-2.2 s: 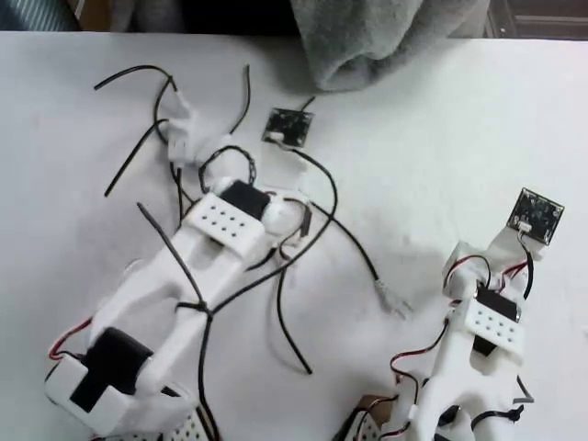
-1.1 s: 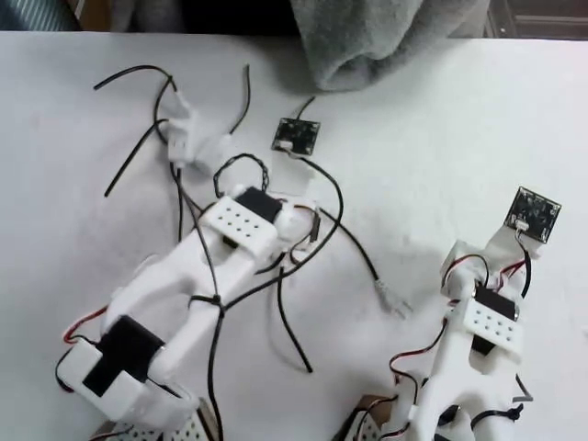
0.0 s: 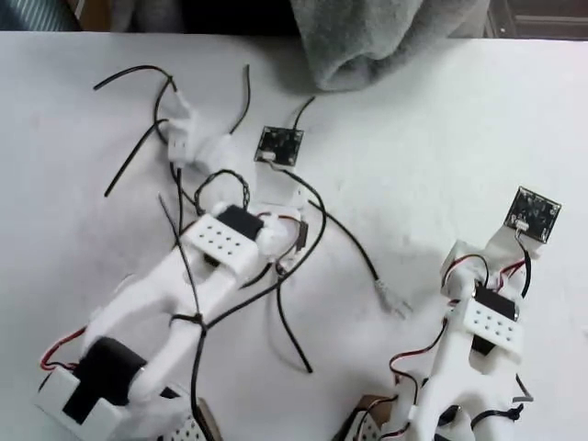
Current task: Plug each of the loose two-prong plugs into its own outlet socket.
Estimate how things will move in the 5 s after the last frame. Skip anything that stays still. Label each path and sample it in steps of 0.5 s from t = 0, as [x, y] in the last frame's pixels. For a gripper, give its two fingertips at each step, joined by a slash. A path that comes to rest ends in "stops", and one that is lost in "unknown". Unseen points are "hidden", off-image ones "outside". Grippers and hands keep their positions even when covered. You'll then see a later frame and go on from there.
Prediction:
white two-prong plug with black cord: [280, 253] [277, 247] [275, 239] hidden hidden hidden hidden hidden hidden [194, 295] [225, 277]
left gripper: [277, 243]/[293, 253] [275, 238]/[290, 249] [272, 231]/[288, 242] [257, 236]/[275, 249] [223, 260]/[239, 272] [183, 288]/[197, 300] [180, 302]/[195, 318] [180, 310]/[195, 326] [182, 301]/[197, 316] [193, 284]/[207, 297] [222, 267]/[237, 277]

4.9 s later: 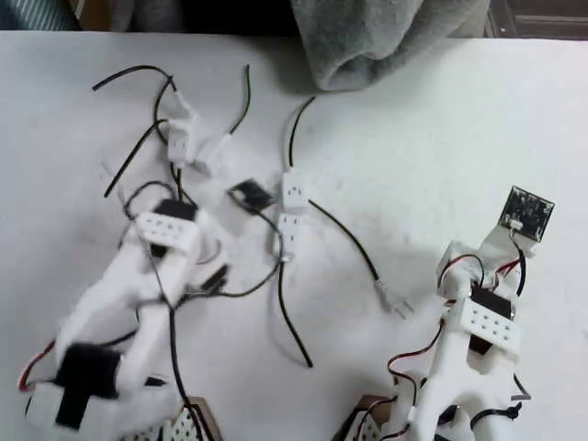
white two-prong plug with black cord: [212, 282] [277, 257] [290, 232] [289, 236] [288, 235] [288, 235] [288, 235] [284, 234] [269, 231] [253, 229] [227, 241]
left gripper: [210, 272]/[225, 282] [270, 246]/[286, 259] [286, 225]/[308, 243] [283, 222]/[307, 239] [283, 220]/[305, 238] [284, 219]/[305, 238] [284, 219]/[306, 237] [281, 219]/[302, 237] [263, 221]/[284, 235] [244, 223]/[266, 234] [218, 241]/[239, 249]
right gripper: [451, 267]/[463, 273] [451, 267]/[463, 273] [443, 259]/[455, 264] [383, 213]/[394, 210] [316, 203]/[324, 199] [298, 206]/[305, 201] [292, 211]/[300, 205] [291, 215]/[300, 208] [310, 218]/[320, 213] [330, 222]/[339, 217] [339, 224]/[349, 220]

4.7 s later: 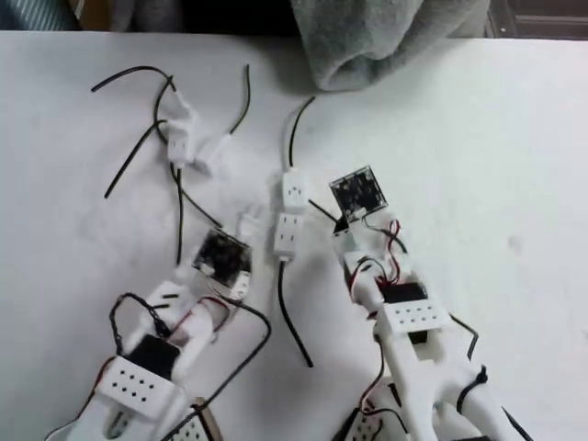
white two-prong plug with black cord: [247, 228] [213, 250] [210, 246] [216, 241] [220, 238] [224, 236] [231, 238] [240, 243] [236, 227] [247, 216] [265, 219]
left gripper: [237, 223]/[258, 233] [206, 253]/[227, 260] [192, 246]/[209, 254] [210, 241]/[227, 251] [215, 235]/[230, 244] [219, 228]/[234, 236] [226, 228]/[240, 236] [234, 233]/[249, 241] [229, 219]/[249, 227] [239, 208]/[263, 219] [258, 209]/[281, 223]
right gripper: [337, 223]/[347, 219] [340, 225]/[350, 220] [340, 225]/[350, 220] [340, 225]/[350, 220] [340, 225]/[350, 220] [340, 225]/[350, 220] [340, 225]/[350, 220] [340, 225]/[350, 220] [340, 225]/[350, 220] [340, 225]/[350, 220] [326, 222]/[335, 217]

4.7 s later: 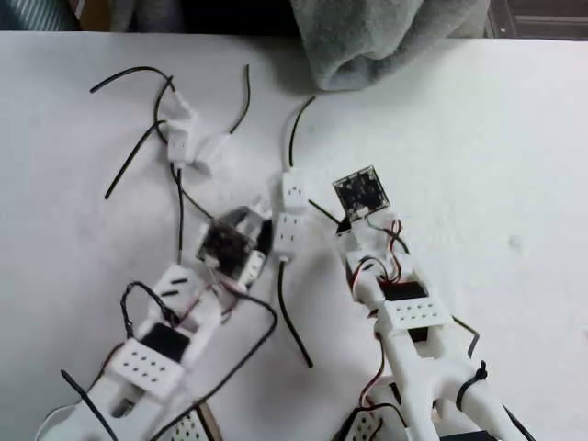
white two-prong plug with black cord: [255, 215] [271, 222] [286, 229] hidden [291, 225] [285, 216] [265, 211] [278, 207] hidden hidden hidden
left gripper: [247, 207]/[271, 220] [265, 210]/[287, 225] [282, 214]/[304, 231] [285, 214]/[306, 232] [286, 210]/[307, 226] [278, 206]/[299, 220] [257, 202]/[279, 214] [270, 199]/[289, 209] [279, 200]/[296, 210] [285, 202]/[302, 212] [290, 203]/[306, 213]
right gripper: [340, 225]/[350, 220] [317, 220]/[325, 215] [293, 215]/[301, 210] [282, 205]/[289, 200] [316, 199]/[326, 195] [334, 196]/[344, 192] [355, 191]/[366, 187] [384, 194]/[395, 193] [394, 195]/[406, 195] [399, 195]/[411, 196] [403, 195]/[415, 197]

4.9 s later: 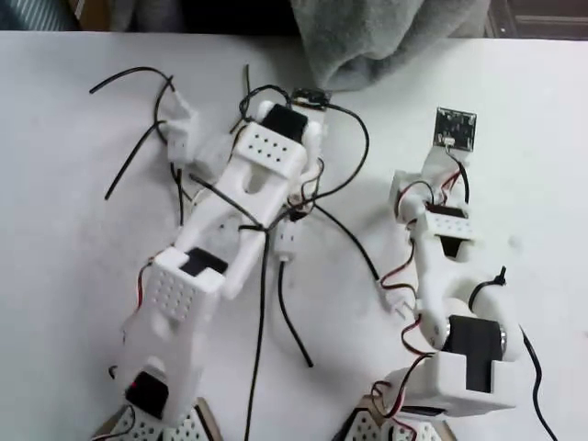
white outlet socket with black cord: [287, 236] [287, 236] [287, 236] [286, 236] [283, 234] [278, 233] [272, 230] [267, 229] stops
white outlet socket with black cord: [178, 148] [178, 148] [178, 148] [178, 148] [178, 148] hidden hidden hidden [173, 148] [160, 146] [148, 144]
white outlet socket with black cord: [176, 141] [176, 141] [176, 141] [176, 141] [176, 141] hidden hidden hidden [174, 141] [175, 132] [177, 124]
white two-prong plug with black cord: [183, 104] [183, 104] [183, 104] [183, 104] [183, 104] [183, 104] [183, 104] [182, 104] [178, 105] [170, 107] [164, 108]
white two-prong plug with black cord: [180, 124] [180, 124] [180, 124] [180, 124] [180, 124] [180, 124] [180, 124] [178, 124] [167, 126] hidden hidden
left gripper: [289, 203]/[306, 213] [292, 204]/[308, 215] [294, 206]/[311, 216] [294, 210]/[311, 220] [291, 220]/[308, 229] [270, 209]/[286, 217] [245, 194]/[259, 201] [211, 185]/[225, 191] [147, 199]/[158, 210] [132, 203]/[144, 216] [130, 203]/[144, 218]

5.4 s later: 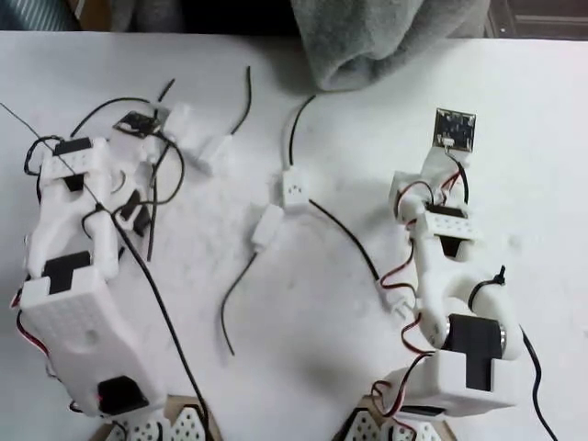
white two-prong plug with black cord: [136, 212] [141, 211] hidden hidden hidden [220, 204] [243, 205] hidden hidden [257, 204] [251, 199]
left gripper: [134, 200]/[148, 214] [140, 200]/[152, 210] [120, 191]/[133, 203] [116, 198]/[134, 209] [163, 207]/[188, 218] [211, 191]/[241, 200] [234, 192]/[264, 203] [250, 200]/[278, 212] [252, 199]/[278, 213] [250, 195]/[274, 208] [243, 190]/[268, 202]
right gripper: [403, 195]/[415, 197] [403, 195]/[415, 197] [403, 195]/[415, 197] [403, 195]/[415, 197] [403, 195]/[415, 197] [390, 180]/[402, 180] [339, 140]/[351, 136] [271, 160]/[282, 153] [261, 181]/[271, 176] [288, 177]/[298, 173] [290, 176]/[300, 171]

